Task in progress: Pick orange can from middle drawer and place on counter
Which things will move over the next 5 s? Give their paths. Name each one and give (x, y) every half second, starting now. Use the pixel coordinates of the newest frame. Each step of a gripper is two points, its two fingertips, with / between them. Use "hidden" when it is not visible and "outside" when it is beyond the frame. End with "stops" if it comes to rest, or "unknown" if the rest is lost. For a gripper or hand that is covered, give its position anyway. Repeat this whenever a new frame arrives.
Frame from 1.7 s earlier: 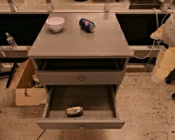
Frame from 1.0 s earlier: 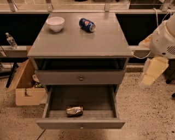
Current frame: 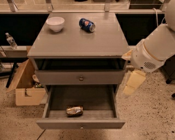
robot gripper: (124, 96)/(122, 57) (106, 106)/(107, 70) (88, 115)/(91, 82) (80, 118)/(84, 88) (81, 119)/(84, 90) (80, 118)/(84, 92) (77, 116)/(81, 91) (76, 114)/(79, 90) (74, 113)/(77, 90) (73, 113)/(75, 90) (73, 115)/(74, 93)

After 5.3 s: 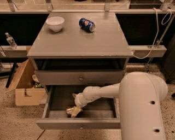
orange can: (74, 110) (75, 110) (77, 109) (83, 105) (89, 102) (95, 100) (96, 98) (102, 89) (106, 80) (107, 70) (105, 58)
robot gripper: (72, 117)/(73, 95) (73, 116)/(73, 99) (75, 115)/(75, 104) (81, 111)/(81, 100) (87, 109)/(87, 97) (94, 107)/(93, 95) (95, 105)/(94, 93) (101, 97)/(100, 82) (105, 88)/(104, 73) (105, 78)/(105, 64) (102, 65)/(103, 52)

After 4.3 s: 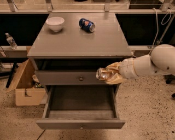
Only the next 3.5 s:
orange can: (107, 74) (105, 62) (103, 50) (101, 41) (99, 37) (98, 35) (97, 36) (97, 37)
robot gripper: (106, 83)/(106, 68) (103, 70)/(104, 56) (101, 57)/(102, 44) (98, 47)/(100, 35) (95, 42)/(98, 31) (94, 40)/(98, 30) (95, 41)/(102, 26) (95, 43)/(105, 23)

